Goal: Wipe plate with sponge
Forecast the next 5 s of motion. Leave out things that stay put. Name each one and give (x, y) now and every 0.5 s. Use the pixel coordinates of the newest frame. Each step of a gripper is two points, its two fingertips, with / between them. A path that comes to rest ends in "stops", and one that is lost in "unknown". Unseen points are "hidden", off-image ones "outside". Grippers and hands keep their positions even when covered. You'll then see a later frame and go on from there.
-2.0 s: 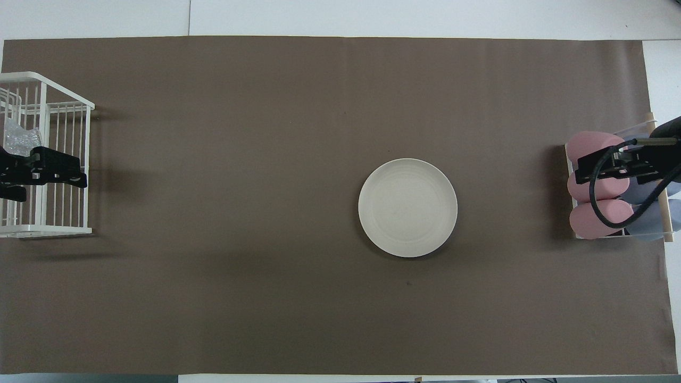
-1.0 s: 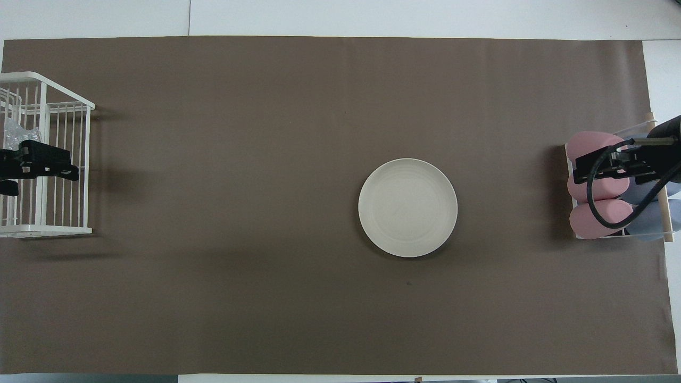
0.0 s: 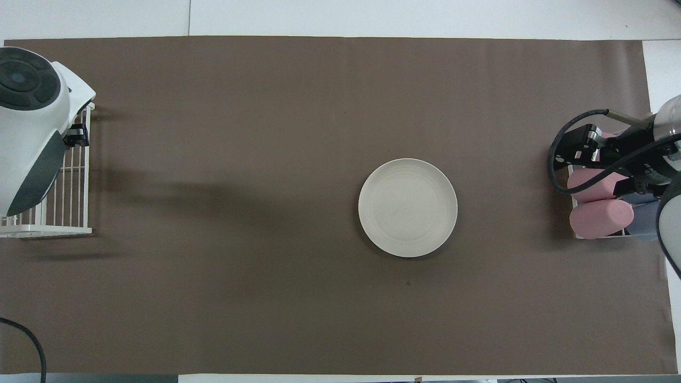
silver mesh sponge: hidden hidden hidden hidden hidden (99, 152) (147, 163) (209, 193) (254, 217) (268, 224) (270, 224)
robot's left gripper: (67, 139)/(6, 138) (61, 140)/(4, 139) (60, 142)/(8, 143) (41, 145)/(16, 147) (1, 134)/outside (67, 146)/(63, 147) (138, 149)/(136, 150) (201, 189)/(200, 190) (246, 214)/(246, 215) (265, 218)/(264, 219) (265, 218)/(265, 219)
robot's right gripper: (608, 192)/(552, 164) (546, 214)/(504, 167) (492, 204)/(458, 154) (471, 212)/(438, 163) (460, 228)/(425, 182) (447, 215)/(417, 166) (371, 214)/(348, 169) (345, 211)/(329, 160) (324, 222)/(314, 170) (304, 260)/(293, 210) (297, 248)/(288, 199)

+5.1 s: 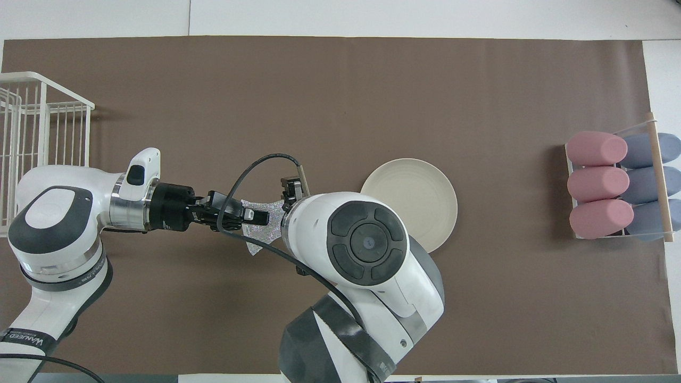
silver mesh sponge: (270, 224) (270, 225) (268, 226) (266, 227) (270, 228) (311, 219) (360, 222) (381, 228) (402, 224) (412, 220) (399, 226)
robot's left gripper: (265, 218)/(265, 219) (265, 219)/(265, 220) (264, 219)/(264, 220) (264, 221)/(264, 222) (264, 221)/(263, 225) (255, 216)/(254, 230) (251, 224)/(246, 236) (237, 232)/(222, 239) (219, 220)/(200, 229) (217, 220)/(196, 230) (215, 219)/(193, 228)
robot's right gripper: (297, 247)/(288, 198) (298, 247)/(289, 199) (289, 247)/(281, 199) (282, 227)/(280, 216) (284, 223)/(283, 218) (325, 210)/(324, 205) (376, 216)/(374, 212) (388, 226)/(386, 223) (417, 213)/(414, 210) (425, 209)/(422, 206) (390, 227)/(388, 224)

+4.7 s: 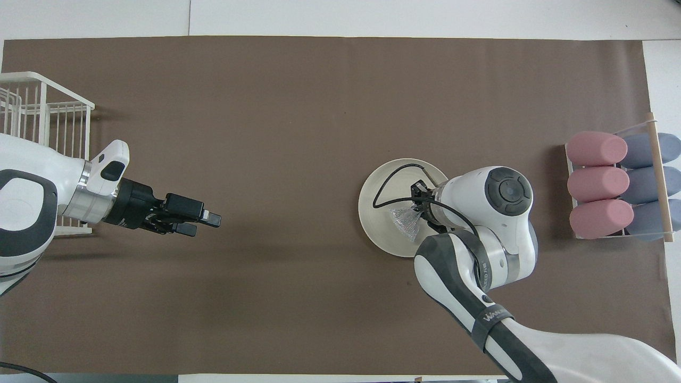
silver mesh sponge: (410, 221) (393, 228) (402, 223) (420, 216) (397, 226) (359, 229) (319, 224) (294, 225) stops
robot's left gripper: (217, 221)/(194, 230) (215, 219)/(193, 228) (215, 219)/(193, 228) (215, 219)/(193, 227) (214, 218)/(191, 227) (213, 219)/(190, 227) (223, 210)/(206, 219) (233, 220)/(230, 226) (273, 225)/(266, 230) (288, 222)/(283, 225) (288, 224)/(287, 224)
robot's right gripper: (417, 213)/(415, 210) (391, 226)/(389, 223) (426, 208)/(424, 205) (432, 206)/(429, 203) (387, 229)/(385, 225) (377, 220)/(376, 216) (337, 219)/(336, 214) (310, 227)/(309, 222) stops

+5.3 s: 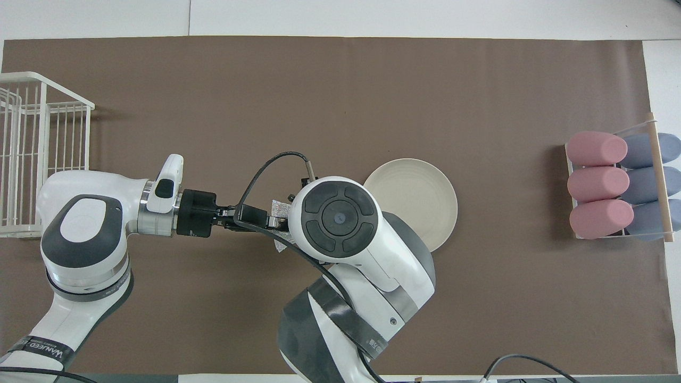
silver mesh sponge: (294, 224) (302, 223) (293, 220) (280, 222) (255, 218) (193, 224) hidden hidden hidden hidden hidden
robot's left gripper: (287, 223)/(286, 224) (286, 223)/(285, 223) (279, 220)/(278, 220) (262, 218)/(261, 218) (251, 214)/(248, 214) (194, 216)/(191, 216) (130, 213)/(127, 213) (61, 183)/(58, 182) (14, 139)/(11, 139) (20, 137)/(17, 136) (33, 138)/(22, 136)
robot's right gripper: (314, 235)/(310, 207) (374, 223)/(351, 180) (536, 210)/(486, 183) (583, 221)/(523, 212) (647, 205)/(592, 209) stops

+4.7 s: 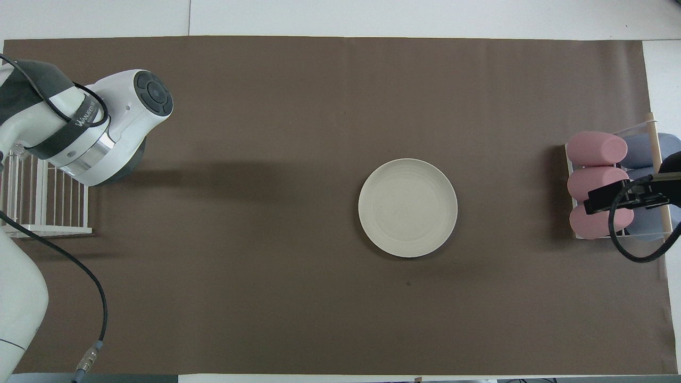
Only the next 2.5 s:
robot's left gripper: (27, 140)/(24, 139) (41, 140)/(14, 133) (67, 138)/(9, 130) (76, 125)/(14, 135) (51, 154)/outside (74, 174)/(18, 193)

